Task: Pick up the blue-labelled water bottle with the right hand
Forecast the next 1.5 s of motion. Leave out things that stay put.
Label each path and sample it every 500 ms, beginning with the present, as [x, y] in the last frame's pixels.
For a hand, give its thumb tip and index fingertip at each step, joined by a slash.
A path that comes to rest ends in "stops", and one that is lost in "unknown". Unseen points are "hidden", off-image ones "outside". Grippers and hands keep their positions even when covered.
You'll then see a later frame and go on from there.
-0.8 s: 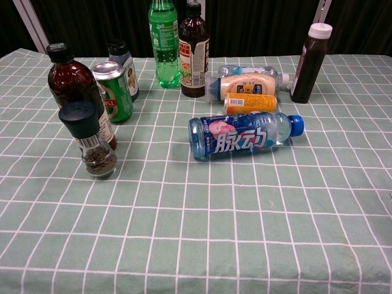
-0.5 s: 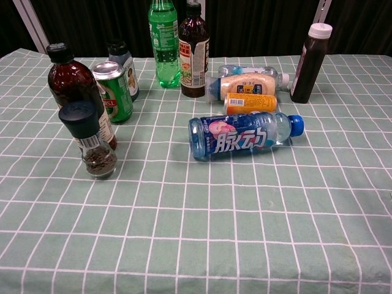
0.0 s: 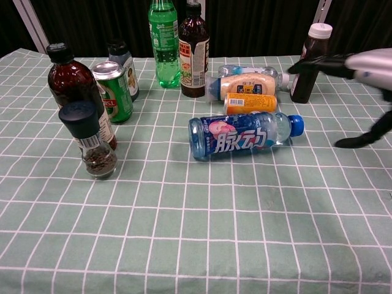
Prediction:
blue-labelled water bottle: [245, 135] [245, 135] [197, 77] [158, 31]
five-fingered robot hand: [336, 144]/[289, 70] [240, 156]/[195, 110] [197, 104]/[170, 54] [162, 62]/[150, 9]

